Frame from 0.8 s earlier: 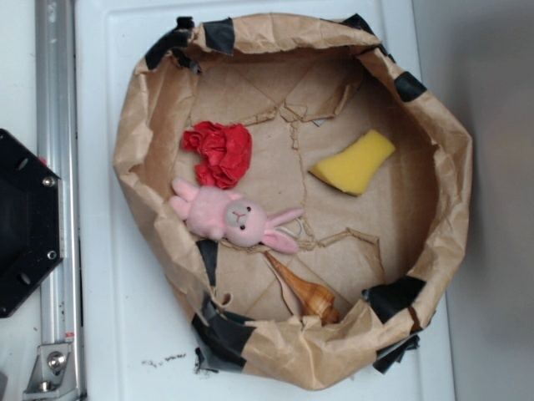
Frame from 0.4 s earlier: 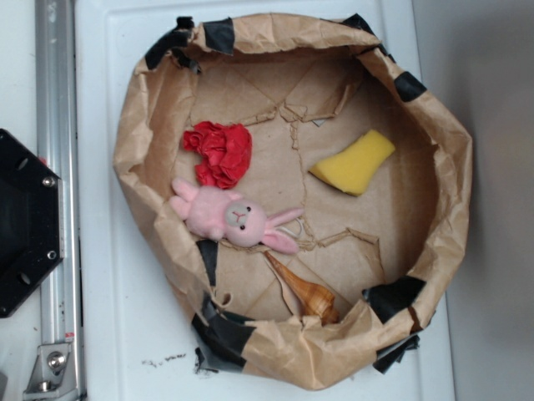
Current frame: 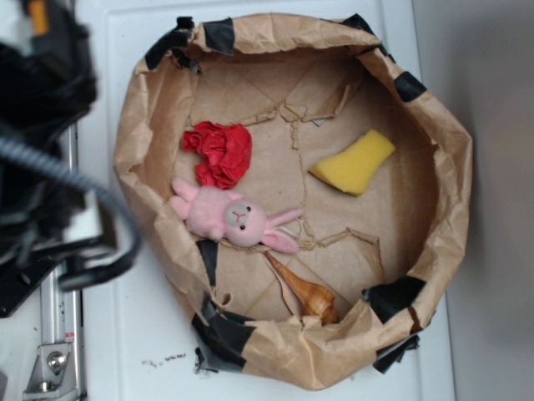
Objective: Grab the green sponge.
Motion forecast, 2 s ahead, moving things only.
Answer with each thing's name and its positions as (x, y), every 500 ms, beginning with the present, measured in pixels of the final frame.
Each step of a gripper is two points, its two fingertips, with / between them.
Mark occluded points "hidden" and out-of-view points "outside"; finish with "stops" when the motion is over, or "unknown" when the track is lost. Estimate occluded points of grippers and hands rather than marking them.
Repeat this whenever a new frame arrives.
black robot gripper: (17, 155)/(71, 142) (165, 131)/(220, 112) (263, 125)/(319, 104) (284, 144)/(345, 132) (305, 163)/(371, 159)

